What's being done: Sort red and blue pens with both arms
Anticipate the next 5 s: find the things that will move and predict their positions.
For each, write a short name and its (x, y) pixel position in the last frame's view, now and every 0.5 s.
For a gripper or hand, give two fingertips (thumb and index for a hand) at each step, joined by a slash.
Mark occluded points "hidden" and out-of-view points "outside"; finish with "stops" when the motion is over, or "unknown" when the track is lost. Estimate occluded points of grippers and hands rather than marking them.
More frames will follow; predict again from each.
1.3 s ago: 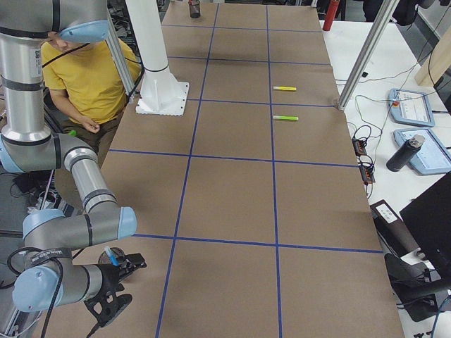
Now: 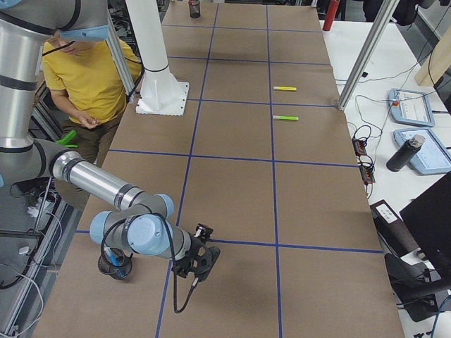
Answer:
hand on the left: (97, 121)/(94, 126) outside outside outside outside (68, 139)/(61, 144) (68, 141)/(62, 145) (68, 144)/(63, 148) stops
hand on the right: outside outside outside (118, 107)/(116, 112) outside outside outside outside (95, 112)/(90, 115) (95, 109)/(90, 113) (95, 107)/(90, 110)
robot's right gripper: (210, 241)/(196, 267) (240, 222)/(230, 248) (257, 203)/(252, 227) (258, 206)/(257, 229) (243, 214)/(245, 237) (233, 212)/(236, 236) (230, 215)/(232, 240) (231, 216)/(232, 241) stops

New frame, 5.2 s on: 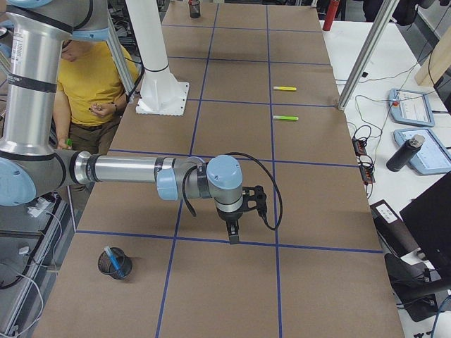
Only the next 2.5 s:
hand on the right: (94, 106)/(89, 109) (92, 114)/(89, 118) (90, 123)/(88, 127) (89, 130)/(88, 134) (90, 130)/(90, 135) (92, 130)/(92, 135)

